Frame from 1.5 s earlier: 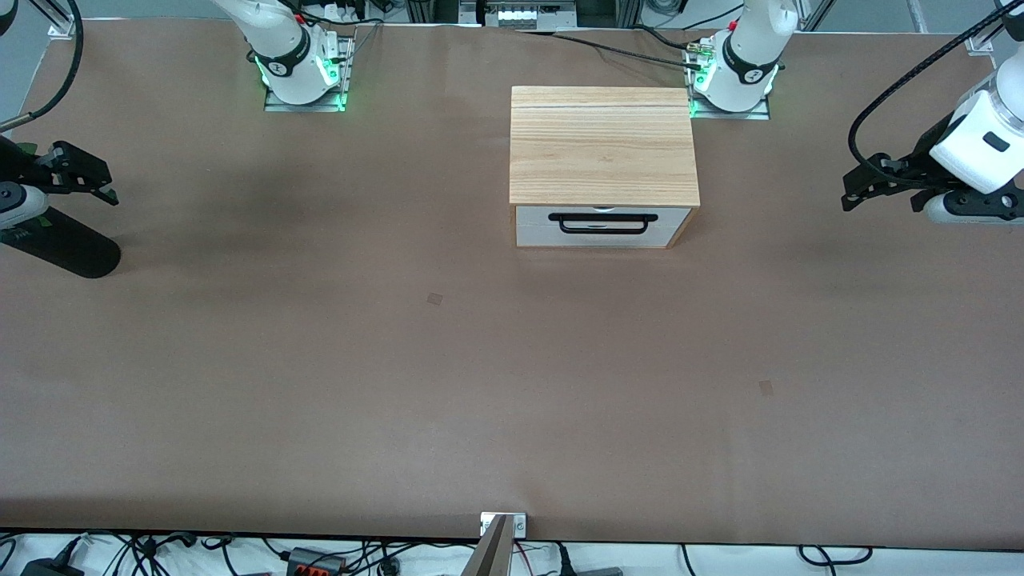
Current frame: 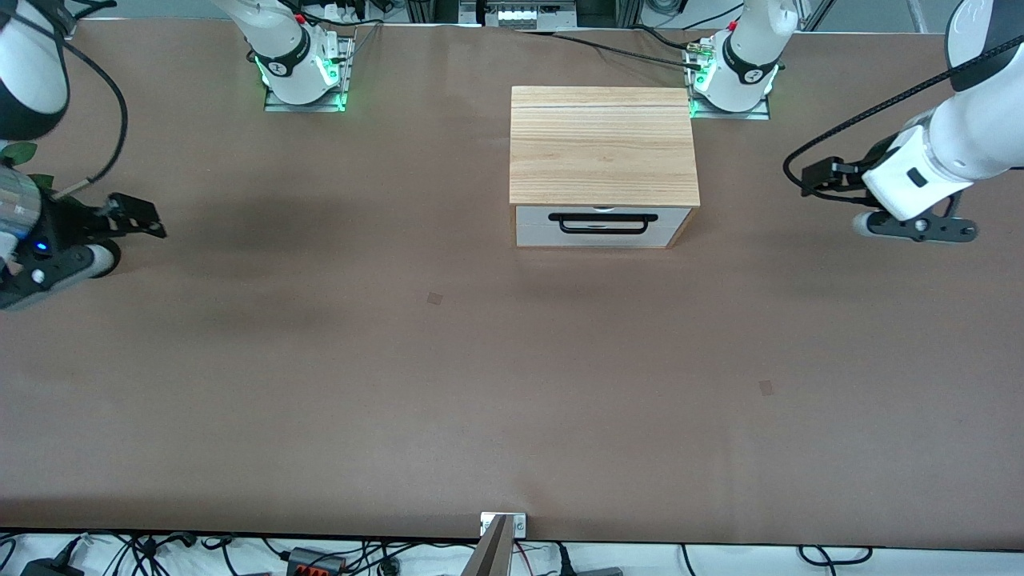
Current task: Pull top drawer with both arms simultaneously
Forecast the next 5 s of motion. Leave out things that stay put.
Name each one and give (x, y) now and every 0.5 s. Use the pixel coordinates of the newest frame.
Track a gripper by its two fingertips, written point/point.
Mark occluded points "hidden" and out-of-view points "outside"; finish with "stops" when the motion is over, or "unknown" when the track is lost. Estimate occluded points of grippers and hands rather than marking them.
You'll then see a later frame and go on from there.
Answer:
robot's left gripper: (805, 190)/(864, 196) (766, 186)/(804, 205) (720, 212)/(732, 232) (693, 218)/(690, 234) (657, 224)/(650, 240) (639, 229)/(635, 238) stops
robot's right gripper: (103, 259)/(159, 232) (232, 304)/(271, 282) (373, 307)/(405, 292) (443, 307)/(462, 292) (508, 291)/(521, 268) (546, 273)/(555, 248) (568, 252)/(572, 229) (573, 242)/(574, 227) (573, 231)/(574, 221) stops

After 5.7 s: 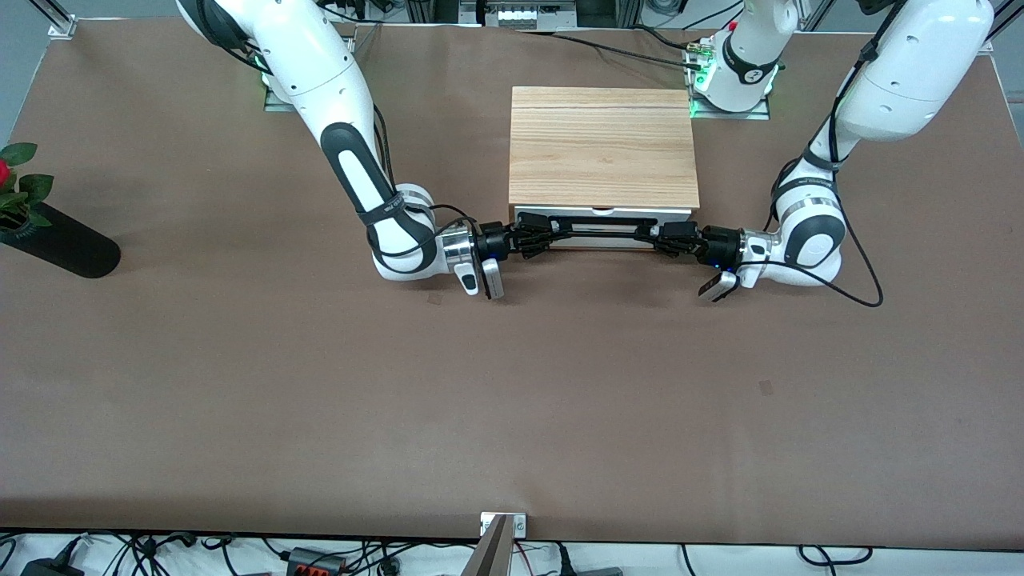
white-fronted top drawer with black handle: (602, 211) (602, 221) (602, 237) stops
robot's left gripper: (636, 232)/(634, 235) (636, 249)/(634, 253) (638, 269)/(636, 272) (642, 277)/(639, 282) (663, 280)/(651, 294) (671, 284)/(664, 298) (700, 294)/(709, 306) (730, 284)/(761, 294) (736, 251)/(791, 261) (825, 248)/(892, 251) (838, 224)/(899, 223)
robot's right gripper: (572, 231)/(572, 225) (571, 249)/(571, 243) (572, 271)/(573, 265) (571, 278)/(572, 272) (560, 297)/(562, 277) (545, 312)/(548, 290) (506, 338)/(512, 324) (458, 339)/(472, 338) (390, 342)/(413, 350) (289, 336)/(329, 345) (179, 307)/(231, 321)

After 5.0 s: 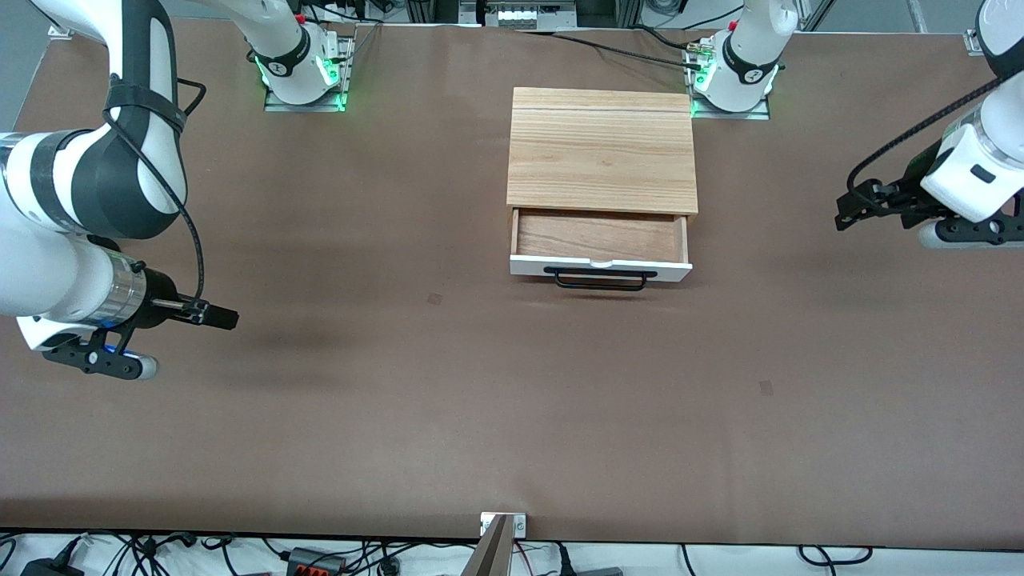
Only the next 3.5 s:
robot's right gripper: (180, 307)/(232, 321) (137, 306)/(189, 324) (115, 293)/(169, 309) (91, 265)/(147, 261) (88, 243)/(149, 233) (95, 224)/(155, 217) (82, 226)/(145, 218) (83, 221)/(147, 212)

